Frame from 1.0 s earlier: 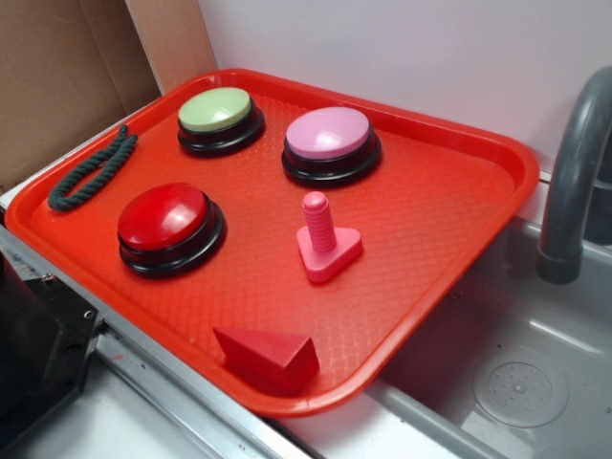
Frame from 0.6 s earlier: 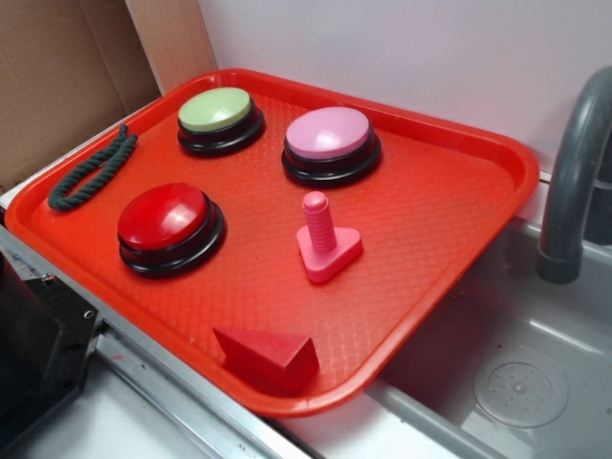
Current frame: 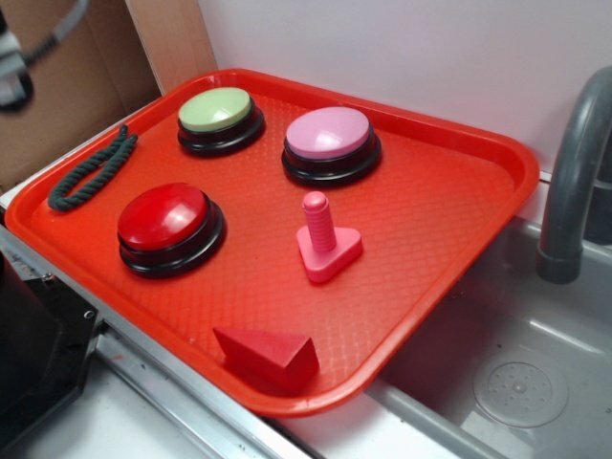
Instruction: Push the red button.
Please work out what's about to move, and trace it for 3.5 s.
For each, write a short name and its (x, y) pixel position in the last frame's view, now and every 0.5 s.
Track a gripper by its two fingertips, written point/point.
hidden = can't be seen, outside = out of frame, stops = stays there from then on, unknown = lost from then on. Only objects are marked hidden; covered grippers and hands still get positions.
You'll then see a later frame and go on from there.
robot's right gripper: outside/(13, 94) (81, 154)/(116, 188) (122, 169)/(162, 198) (162, 180)/(205, 205) (137, 175)/(180, 198) (85, 123)/(133, 138) (70, 106)/(122, 121) (57, 88)/(108, 101)

